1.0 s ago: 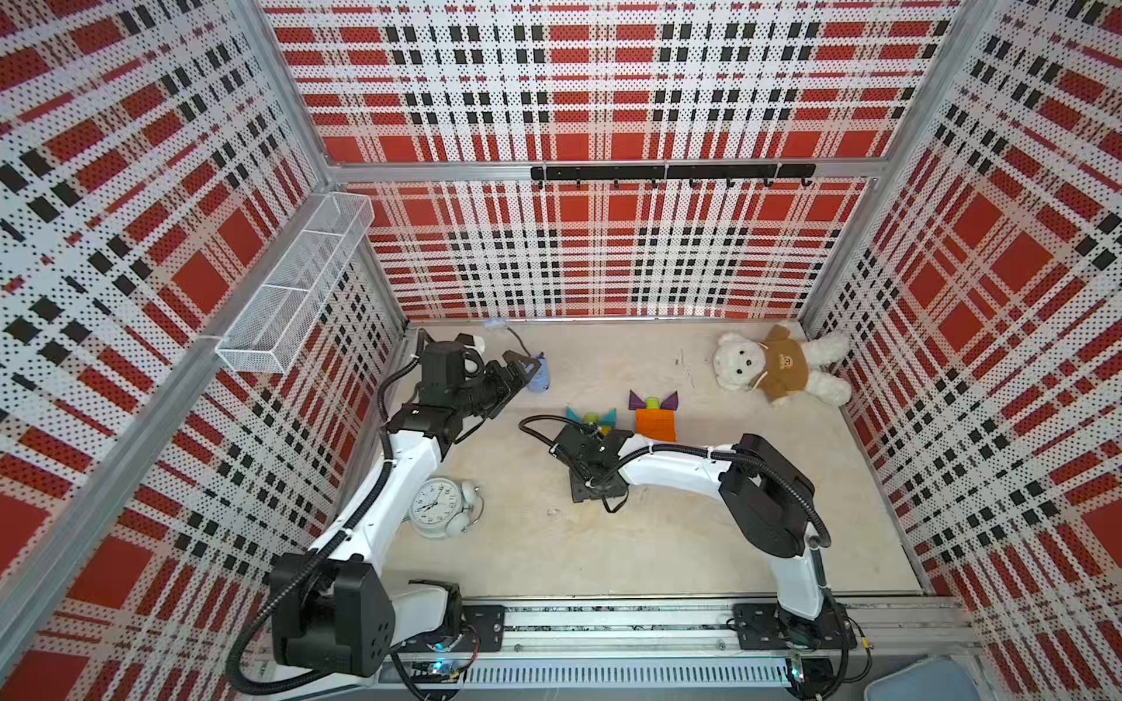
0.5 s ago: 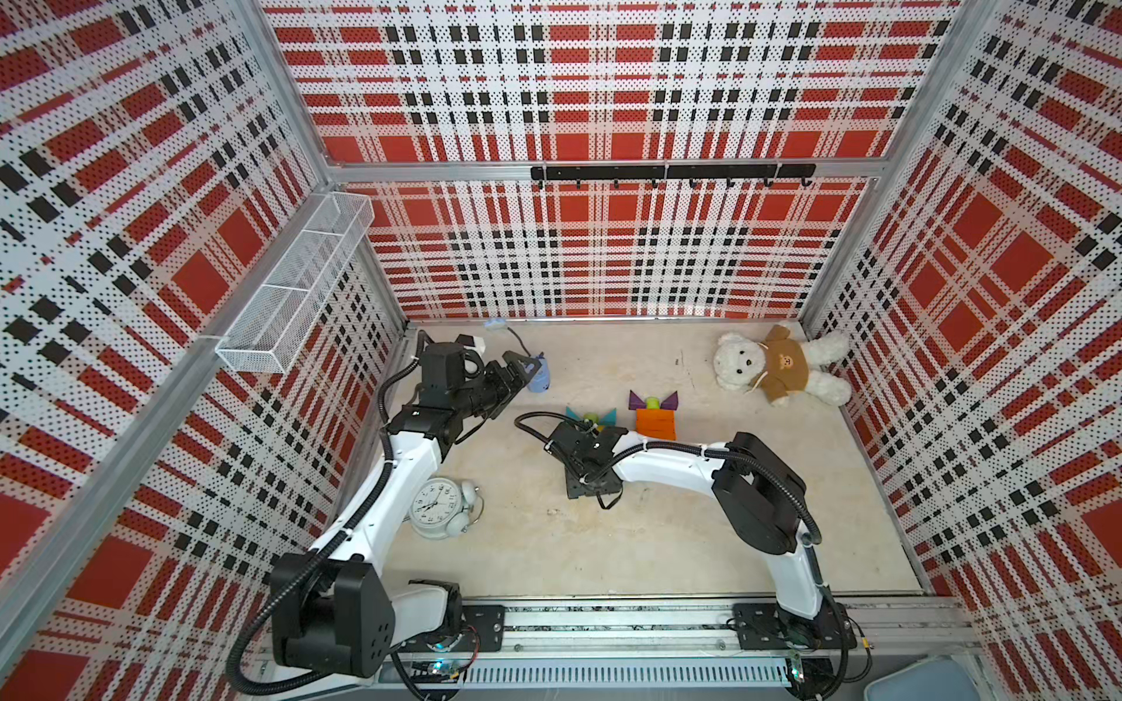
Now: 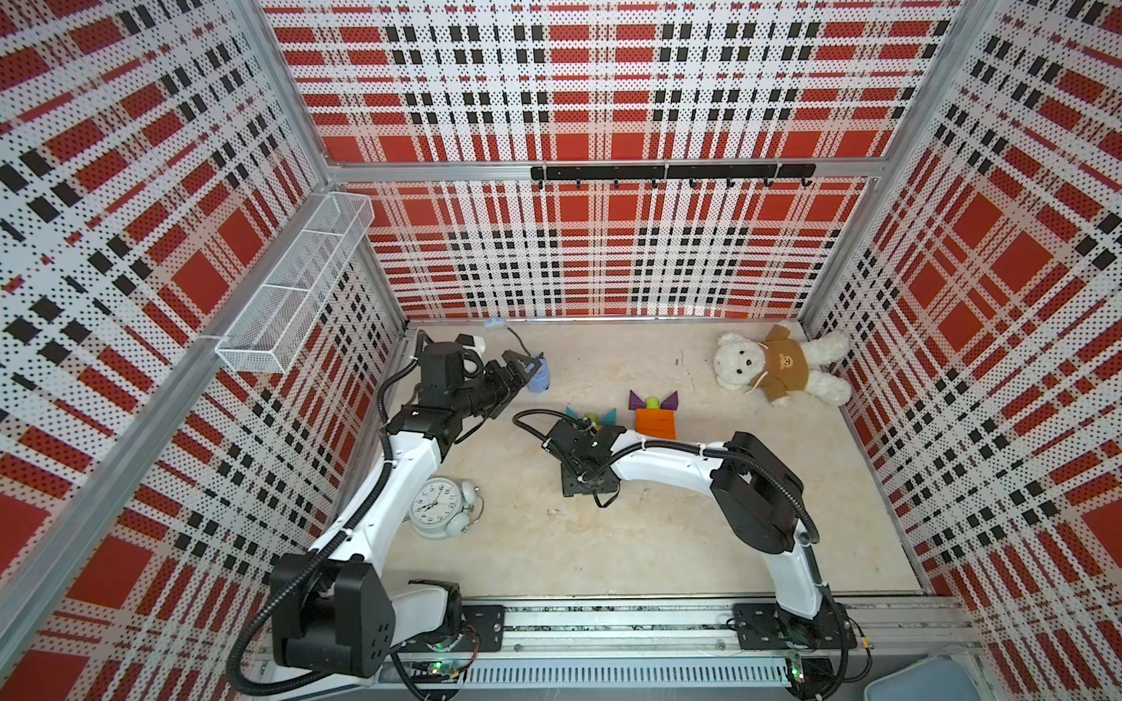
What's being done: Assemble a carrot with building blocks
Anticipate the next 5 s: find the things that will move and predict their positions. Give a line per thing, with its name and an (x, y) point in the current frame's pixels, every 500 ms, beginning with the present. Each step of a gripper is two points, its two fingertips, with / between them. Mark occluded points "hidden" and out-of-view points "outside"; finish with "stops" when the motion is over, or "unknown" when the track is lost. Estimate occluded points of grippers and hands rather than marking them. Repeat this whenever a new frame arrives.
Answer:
robot's right gripper: (570, 485)/(598, 482) (569, 484)/(598, 482) (572, 492)/(606, 487) (571, 495)/(606, 487) (583, 497)/(616, 485) (586, 501)/(619, 489) (582, 494)/(615, 485) (582, 490)/(615, 482) (582, 490)/(614, 482) (577, 491)/(605, 483) (573, 488)/(601, 480)

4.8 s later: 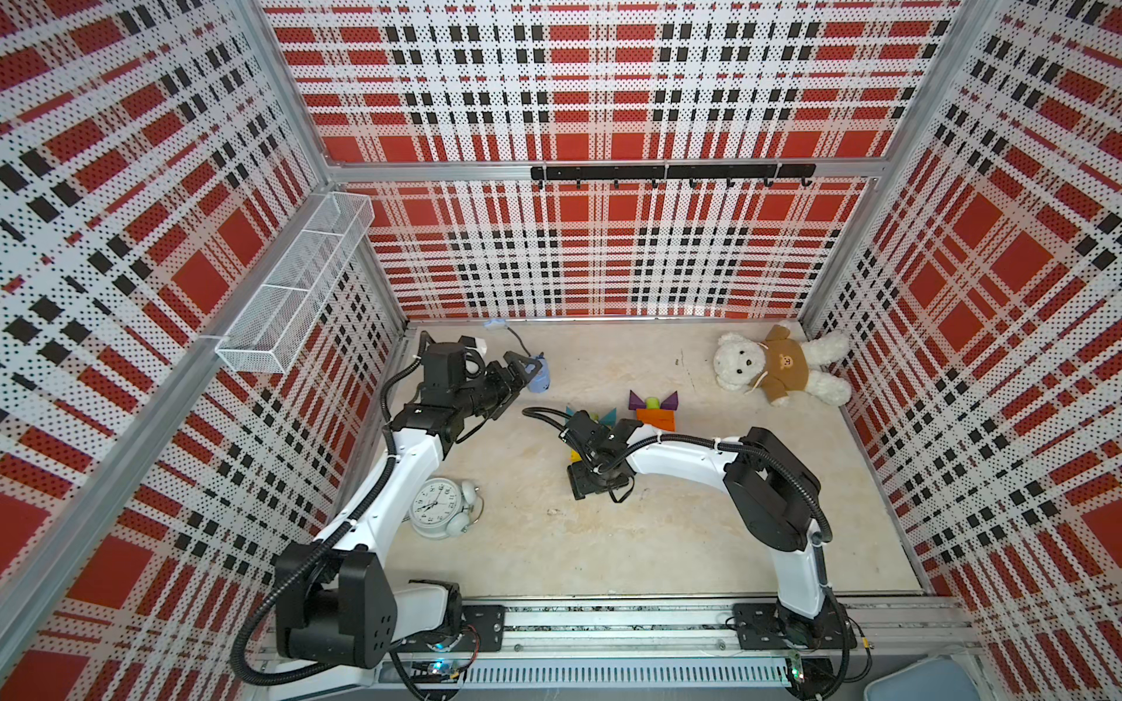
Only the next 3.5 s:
robot's left gripper: (518, 390)/(539, 364) (519, 391)/(540, 364) (510, 382)/(541, 362) (459, 414)/(509, 410) (431, 434)/(477, 426) (451, 400)/(494, 399) stops
robot's right gripper: (575, 490)/(604, 482) (574, 487)/(602, 479) (594, 411)/(640, 396) (673, 408)/(720, 396) (724, 406)/(773, 403) (729, 415)/(775, 412) (727, 416)/(770, 414) (737, 405)/(780, 408)

